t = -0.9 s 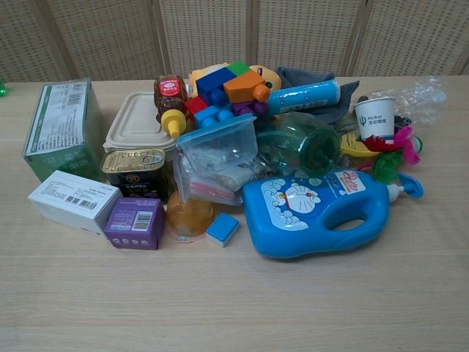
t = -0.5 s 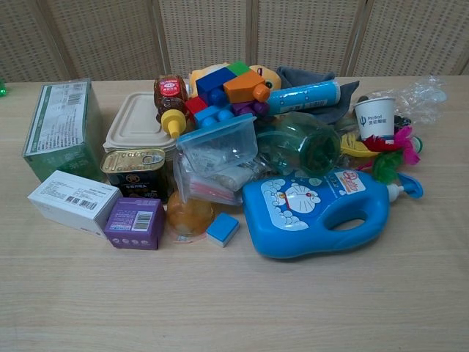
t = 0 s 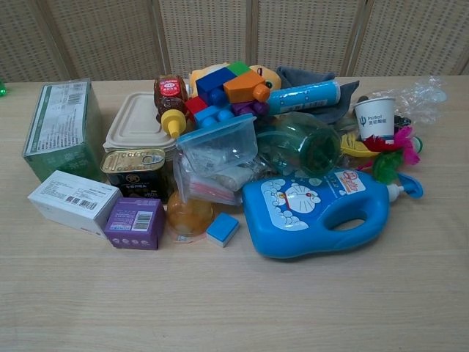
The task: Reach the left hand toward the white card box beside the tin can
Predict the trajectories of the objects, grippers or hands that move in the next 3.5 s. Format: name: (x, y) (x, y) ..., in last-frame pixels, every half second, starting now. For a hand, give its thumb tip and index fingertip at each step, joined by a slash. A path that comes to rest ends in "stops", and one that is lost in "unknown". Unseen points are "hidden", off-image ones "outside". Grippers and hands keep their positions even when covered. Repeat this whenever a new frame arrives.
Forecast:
white card box: (75, 203) (75, 203) (75, 203) (75, 203) (75, 203) (73, 206) (71, 184) (48, 71)
left robot hand: outside (0, 165)/(49, 100) (32, 227)/(86, 166) (43, 231)/(93, 167) (55, 236)/(101, 173) (63, 229)/(101, 183) (63, 199)/(93, 160) outside

